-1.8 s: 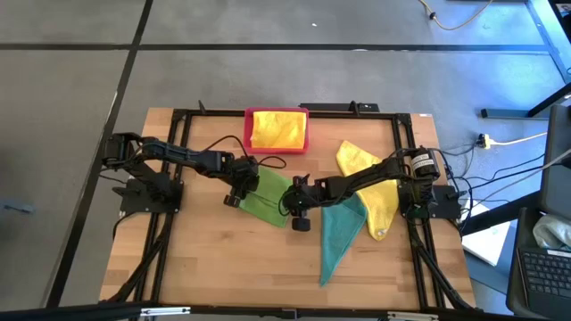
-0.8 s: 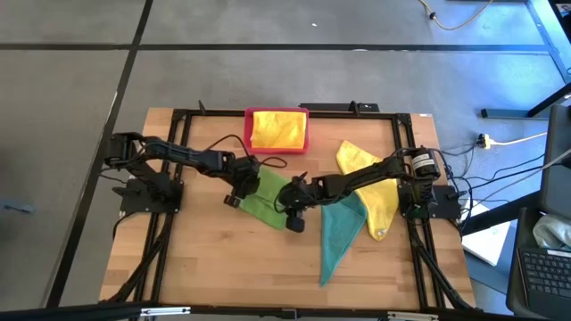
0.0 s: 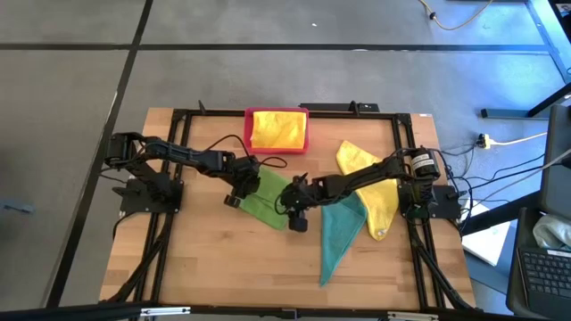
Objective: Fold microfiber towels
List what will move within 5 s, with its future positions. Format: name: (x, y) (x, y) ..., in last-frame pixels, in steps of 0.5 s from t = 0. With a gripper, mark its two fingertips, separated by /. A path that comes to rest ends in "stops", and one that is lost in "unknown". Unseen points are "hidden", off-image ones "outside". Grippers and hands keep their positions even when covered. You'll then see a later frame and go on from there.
robot's left gripper: (253, 186)/(250, 194) (253, 186)/(250, 194) (254, 186)/(250, 194) (253, 184)/(251, 192) (250, 189)/(250, 190) (249, 189)/(249, 189) (248, 186)/(248, 186) (248, 185)/(248, 185) (247, 189)/(247, 189) (246, 198)/(246, 198) (240, 205)/(240, 205)
robot's right gripper: (285, 214)/(286, 201) (285, 208)/(286, 201) (287, 207)/(287, 205) (291, 209)/(291, 205) (295, 208)/(295, 206) (296, 206)/(296, 206) (294, 200)/(294, 199) (293, 201)/(294, 198) (294, 205)/(294, 204) (292, 209)/(292, 208) (290, 218)/(290, 215)

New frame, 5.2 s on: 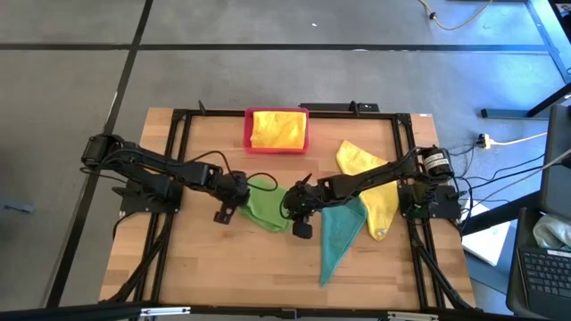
robot's left gripper: (243, 205)/(243, 206) (245, 204)/(245, 206) (245, 204)/(244, 207) (245, 205)/(244, 206) (246, 202)/(246, 202) (245, 212)/(245, 212) (244, 225)/(243, 227) stops
robot's right gripper: (288, 219)/(288, 214) (282, 225)/(283, 219) (274, 234)/(274, 227) (276, 234)/(276, 227) (285, 231)/(285, 231) (294, 230)/(294, 229) (287, 232)/(287, 230) (311, 233)/(312, 225) (283, 233)/(285, 225) stops

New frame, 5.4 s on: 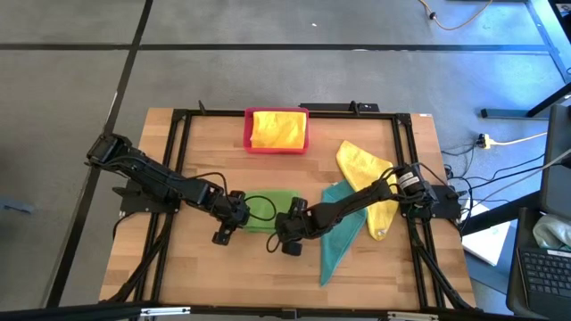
green microfiber towel: (271, 212) (271, 214) (271, 215) (272, 216) (273, 217) (273, 217) (271, 219) (269, 220) (267, 221) (261, 198) (267, 162)
robot's left gripper: (242, 226)/(242, 228) (242, 226)/(242, 228) (240, 228)/(239, 230) (236, 211)/(236, 213) (239, 195)/(239, 196) (241, 189)/(242, 190) (243, 194)/(244, 195) (243, 197)/(244, 198) (240, 205)/(241, 206) (235, 210)/(236, 212) (235, 213)/(235, 214)
robot's right gripper: (285, 229)/(286, 222) (283, 230)/(283, 229) (284, 232)/(285, 230) (281, 218)/(289, 207) (287, 186)/(291, 178) (291, 198)/(293, 189) (289, 211)/(290, 202) (288, 220)/(288, 211) (284, 214)/(285, 214) (271, 195)/(271, 195) (274, 148)/(274, 147)

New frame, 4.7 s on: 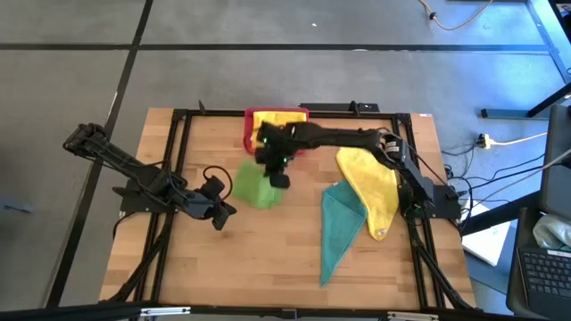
green microfiber towel: (258, 184) (273, 147) (277, 138) (281, 131) (280, 132) (280, 134) (277, 134) stops
robot's left gripper: (235, 210)/(236, 212) (233, 214)/(234, 215) (231, 213)/(232, 215) (231, 206)/(232, 207) (248, 157)/(249, 158) (256, 127)/(257, 129) (267, 120)/(268, 125) (264, 115)/(265, 122) (265, 121)/(266, 127) (263, 122)/(263, 122) (256, 128)/(256, 128)
robot's right gripper: (265, 177)/(265, 176) (280, 130)/(280, 130) (287, 114)/(287, 114) (291, 116)/(292, 114) (291, 119)/(291, 117) (287, 123)/(287, 123) (283, 119)/(284, 118) (283, 118)/(283, 118) (282, 114)/(282, 114) (287, 124)/(287, 124) (288, 119)/(288, 119)

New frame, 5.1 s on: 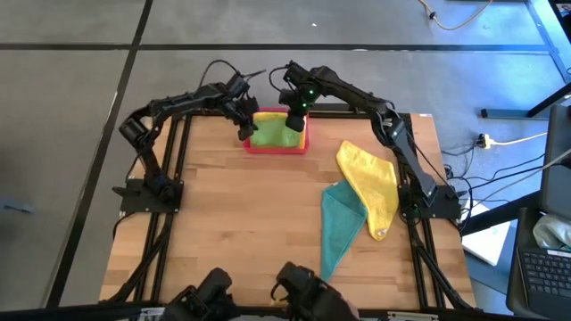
robot's left gripper: (256, 130)/(256, 130) (259, 118)/(260, 120) (253, 118)/(255, 122) (250, 120)/(253, 126) (250, 116)/(254, 126) (245, 107)/(250, 118) (252, 112)/(257, 121) (238, 117)/(245, 125) (235, 136)/(243, 141) (241, 143)/(249, 148) (248, 167)/(253, 174)
robot's right gripper: (290, 123)/(290, 122) (294, 118)/(295, 117) (297, 118)/(301, 109) (298, 119)/(304, 110) (281, 109)/(286, 100) (266, 119)/(272, 112) (294, 129)/(297, 125) (302, 132)/(304, 130) (313, 119)/(316, 115) (326, 118)/(328, 114) (334, 137)/(336, 134)

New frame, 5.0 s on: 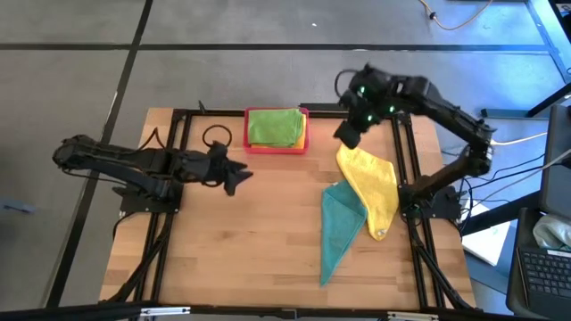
robot's left gripper: (248, 167)/(253, 174) (244, 183)/(246, 192) (243, 180)/(246, 188) (243, 170)/(248, 171) (254, 175)/(260, 179) (254, 181)/(258, 186) (252, 176)/(258, 180) (250, 170)/(256, 173) (261, 167)/(267, 168) (264, 158)/(271, 158) (264, 157)/(271, 157)
robot's right gripper: (334, 137)/(336, 134) (306, 177)/(308, 175) (312, 204)/(315, 201) (313, 204)/(315, 197) (313, 206)/(316, 201) (300, 195)/(303, 192) (296, 193)/(299, 188) (297, 187)/(300, 182) (307, 196)/(309, 191) (312, 187)/(313, 181) (330, 192)/(330, 186)

